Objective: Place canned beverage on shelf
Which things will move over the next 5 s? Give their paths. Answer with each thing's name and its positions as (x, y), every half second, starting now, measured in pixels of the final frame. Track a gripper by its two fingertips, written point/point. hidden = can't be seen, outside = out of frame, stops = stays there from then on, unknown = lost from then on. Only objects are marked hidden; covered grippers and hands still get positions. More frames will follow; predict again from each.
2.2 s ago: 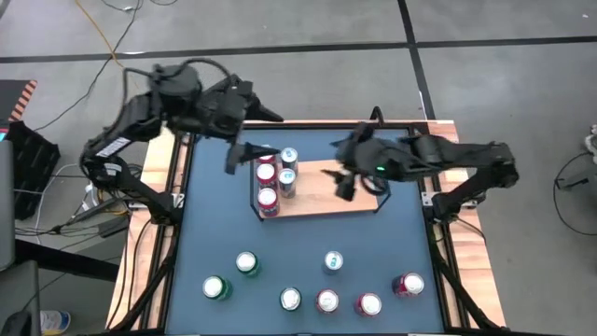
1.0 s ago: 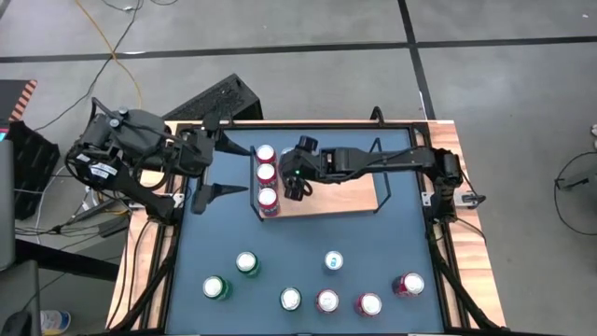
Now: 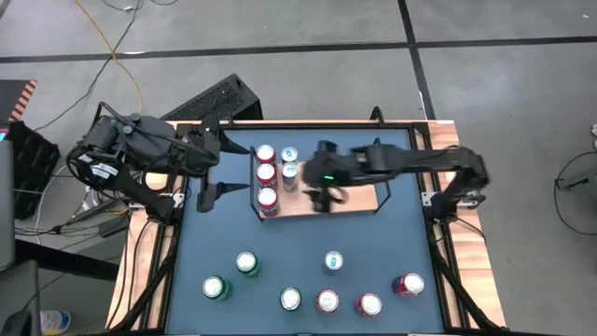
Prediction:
robot's left gripper: (251, 154)/(250, 186) (270, 168)/(271, 197) (322, 203)/(322, 231) (329, 202)/(333, 229) (338, 220)/(342, 246) (341, 229)/(345, 254) (334, 242)/(343, 266) (335, 243)/(346, 266) (334, 240)/(346, 262) (334, 248)/(345, 270) (332, 253)/(341, 269)
robot's right gripper: (301, 189)/(305, 167) (362, 221)/(364, 197) (368, 207)/(374, 181) (412, 197)/(411, 169) (420, 188)/(418, 161) (420, 189)/(418, 162) stops

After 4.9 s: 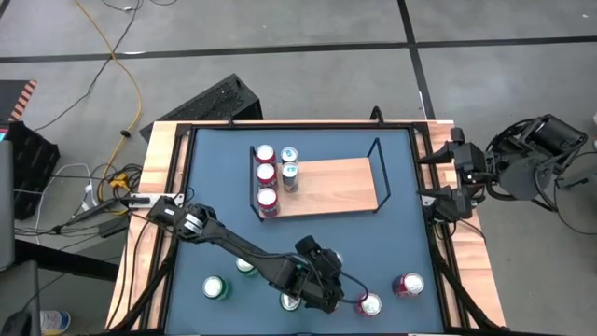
slim blue and silver can: (333, 263) (334, 262) (327, 229) (319, 222) (309, 214) (299, 204) (292, 198) stops
robot's left gripper: (332, 252)/(341, 271) (334, 254)/(339, 269) (328, 216)/(329, 234) (325, 210)/(322, 228) (306, 195)/(304, 210) (297, 190)/(295, 204) (297, 188)/(295, 202) (299, 189)/(297, 203) (297, 187)/(296, 204) (294, 186)/(293, 205) (288, 177)/(288, 196)
robot's right gripper: (418, 191)/(417, 165) (416, 193)/(415, 166) (415, 189)/(415, 162) (416, 188)/(416, 160) (411, 171)/(416, 146) (406, 158)/(415, 135) stops

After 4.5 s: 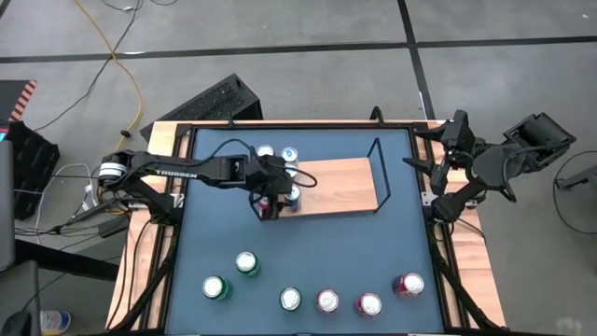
robot's left gripper: (294, 186)/(293, 205) (288, 177)/(288, 196) (282, 154)/(285, 174) (262, 199)/(267, 221) (258, 246)/(268, 265) (247, 252)/(256, 271) (243, 251)/(254, 270) (243, 247)/(254, 265) (235, 252)/(247, 269) (240, 247)/(251, 266) (242, 253)/(253, 272)
robot's right gripper: (404, 159)/(413, 136) (404, 159)/(413, 136) (403, 166)/(411, 143) (405, 175)/(409, 150) stops

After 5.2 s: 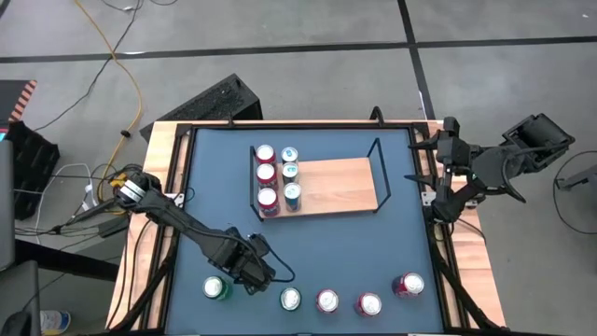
green soda can: hidden hidden (282, 246) (301, 179) (308, 170) (314, 161) (314, 165) (313, 169) (312, 169) (314, 167) (314, 164)
robot's left gripper: (244, 254)/(255, 273) (252, 256)/(260, 273) (277, 230)/(279, 249) (296, 164)/(297, 183) (310, 134)/(309, 152) (316, 146)/(311, 163) (315, 150)/(310, 167) (316, 155)/(311, 171) (318, 156)/(312, 173) (322, 149)/(317, 168) (323, 133)/(322, 155)
robot's right gripper: (405, 175)/(409, 150) (405, 175)/(409, 150) (405, 176)/(409, 150) (404, 172)/(409, 147) (404, 168)/(410, 143) (400, 167)/(408, 143) (399, 162)/(408, 138) (399, 160)/(408, 137) (399, 160)/(408, 137) (400, 161)/(408, 137) (399, 154)/(409, 130)

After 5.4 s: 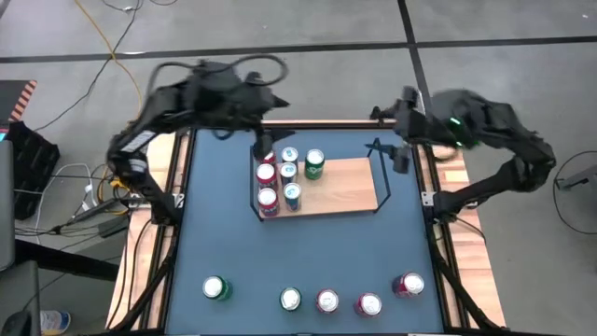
robot's left gripper: (291, 106)/(297, 132) (267, 105)/(275, 133) (267, 109)/(274, 137) (267, 109)/(274, 138) (266, 122)/(270, 151) (235, 205)/(248, 224) (208, 257)/(229, 265) (208, 277)/(227, 289) (208, 287)/(227, 300) stops
robot's right gripper: (363, 143)/(368, 117) (320, 154)/(319, 134) (312, 163)/(310, 145) (310, 161)/(310, 144) (305, 155)/(305, 136) (351, 122)/(356, 97) (379, 113)/(386, 88) (370, 121)/(377, 96) (370, 121)/(376, 97) (372, 124)/(377, 100) (373, 126)/(378, 101)

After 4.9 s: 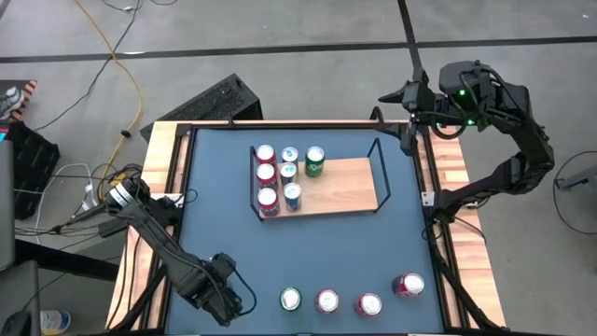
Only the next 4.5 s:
green soda can: hidden hidden hidden (293, 224) (305, 197) (318, 172) (319, 183) (316, 184) stops
robot's left gripper: (205, 283)/(223, 298) (213, 284)/(227, 296) (242, 270)/(253, 285) (272, 221)/(279, 238) (301, 158)/(306, 175) (311, 158)/(312, 175) (313, 170)/(311, 187) (310, 170)/(307, 187) (311, 170)/(308, 188) (315, 167)/(311, 186)
robot's right gripper: (372, 125)/(378, 101) (372, 126)/(377, 101) (373, 124)/(378, 99) (375, 121)/(382, 97) (378, 115)/(385, 91) stops

